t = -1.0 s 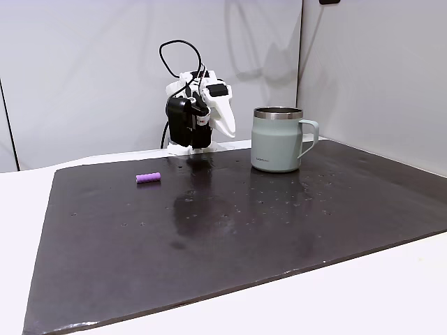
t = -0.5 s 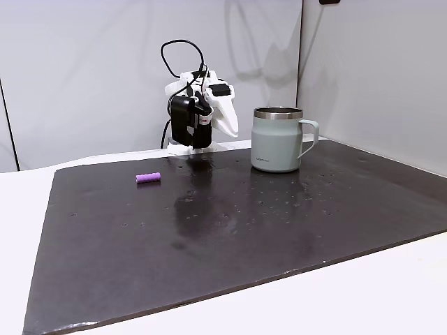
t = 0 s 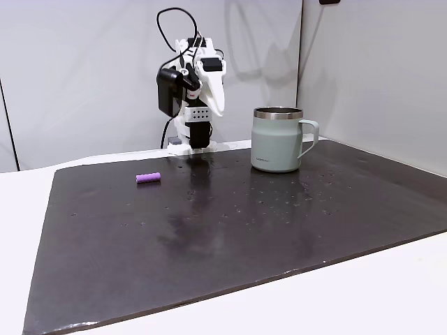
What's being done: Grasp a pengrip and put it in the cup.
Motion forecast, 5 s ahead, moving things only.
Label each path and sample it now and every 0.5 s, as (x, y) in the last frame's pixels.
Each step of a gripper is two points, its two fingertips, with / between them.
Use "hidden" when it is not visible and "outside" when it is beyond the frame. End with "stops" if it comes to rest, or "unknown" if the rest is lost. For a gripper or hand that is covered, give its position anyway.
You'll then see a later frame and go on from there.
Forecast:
purple pen grip: (148, 178) (148, 178) (148, 178) (148, 178) (148, 178) (148, 178) (146, 176) (142, 154) (156, 104) (205, 78) (260, 80)
white robot gripper: (221, 114)/(219, 116) (189, 122)/(187, 121) (156, 129)/(156, 126) (141, 143)/(140, 137) (150, 166)/(148, 159) (154, 183)/(150, 173) (149, 180)/(147, 174) (144, 157)/(144, 152) (158, 106)/(158, 102) (209, 79)/(205, 77) (264, 80)/(256, 79)

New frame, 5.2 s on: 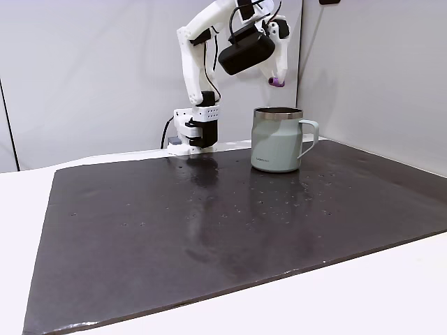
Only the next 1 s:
white robot gripper: (281, 82)/(272, 82) (286, 88)/(277, 87) (305, 83)/(279, 91)

